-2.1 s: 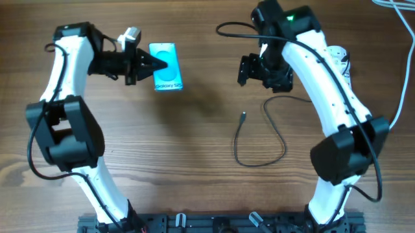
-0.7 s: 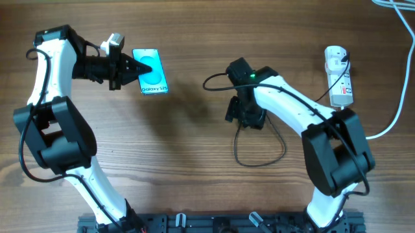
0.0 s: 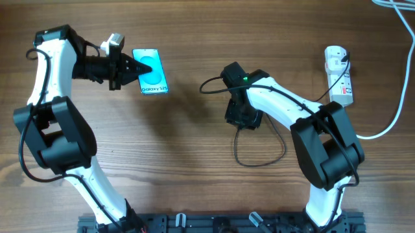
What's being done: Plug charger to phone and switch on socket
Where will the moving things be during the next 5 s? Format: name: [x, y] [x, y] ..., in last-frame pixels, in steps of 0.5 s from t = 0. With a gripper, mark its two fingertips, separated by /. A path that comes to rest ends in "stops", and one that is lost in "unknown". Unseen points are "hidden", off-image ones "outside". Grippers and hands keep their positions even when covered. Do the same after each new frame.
blue-screen Galaxy phone: [150, 71] [150, 71] [150, 71] [150, 71] [152, 68] [166, 57] [196, 61] [204, 63] stops
black charger cable: [277, 124] [277, 124] [277, 124] [277, 124] [276, 123] [273, 118] [264, 117] [262, 113] stops
robot's left gripper: [150, 71]/[150, 70] [150, 71]/[150, 70] [150, 71]/[150, 70] [150, 71]/[150, 70] [150, 71]/[150, 70] [170, 55]/[170, 55] [198, 61]/[198, 61] [204, 63]/[204, 63] stops
robot's right gripper: [235, 124]/[246, 127] [238, 124]/[244, 126] [239, 124]/[243, 125] [240, 124]/[243, 125] [241, 125]/[241, 125] [229, 118]/[229, 118] [205, 126]/[205, 126] [201, 113]/[201, 113] stops

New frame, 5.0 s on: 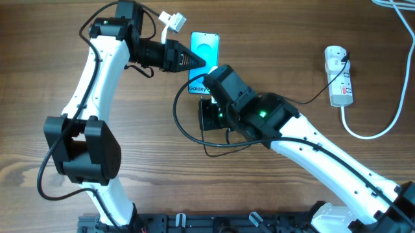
blue-screen Galaxy phone: [204, 63] [205, 63] [206, 64] [207, 64] [207, 63] [207, 63] [206, 63] [206, 62] [206, 63] [209, 74] [211, 85]
robot's left gripper: [203, 63]/[204, 63] [206, 64]/[207, 64] [206, 64]/[207, 64] [206, 63]/[207, 63] [206, 64]/[207, 64] [206, 63]/[207, 63] [206, 63]/[207, 63] [206, 62]/[206, 62] [206, 61]/[206, 61] [205, 65]/[205, 65] [213, 86]/[214, 86]
robot's right gripper: [202, 113]/[202, 113] [201, 112]/[202, 112] [204, 112]/[204, 112] [203, 112]/[204, 112] [203, 112]/[203, 112] [204, 110]/[204, 110] [202, 109]/[203, 109] [203, 107]/[204, 107] [204, 106]/[204, 106] [201, 98]/[219, 95] [214, 101]/[249, 104]

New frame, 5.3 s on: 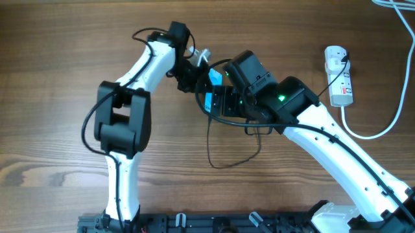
black charger cable: [264, 122] [265, 123] [265, 123] [265, 124] [265, 124] [269, 125] [273, 127] stops
robot's left gripper: [214, 91]/[214, 91] [214, 93]/[217, 92] [204, 96]/[214, 95] [186, 94]/[211, 89] [149, 69]/[178, 62] stops
robot's right gripper: [214, 101]/[249, 104] [216, 103]/[251, 106] [217, 105]/[252, 108] [266, 87]/[300, 100] [329, 72]/[360, 92] [364, 58]/[391, 81] [365, 67]/[388, 90] [350, 77]/[370, 99] [349, 74]/[369, 97] stops

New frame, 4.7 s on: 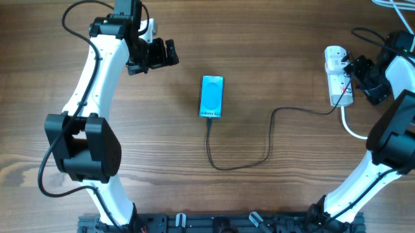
robot's right gripper: [348, 75]/[368, 97] [343, 78]/[363, 100] [373, 88]/[396, 119] [343, 106]/[366, 129] [341, 104]/[348, 138] [323, 93]/[348, 110] [305, 113]/[341, 113] [299, 118]/[335, 118] [303, 118]/[341, 118] stops

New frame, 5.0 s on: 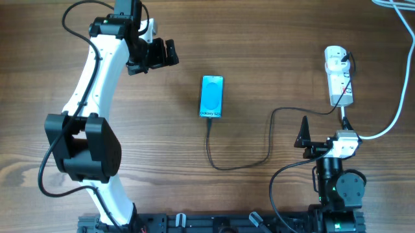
robot's left gripper: [149, 69]/[178, 62] [144, 67]/[173, 61] [126, 104]/[159, 100] [126, 127]/[159, 127] [119, 129]/[151, 130] [119, 121]/[152, 124] [109, 123]/[141, 121] [105, 125]/[140, 123] stops

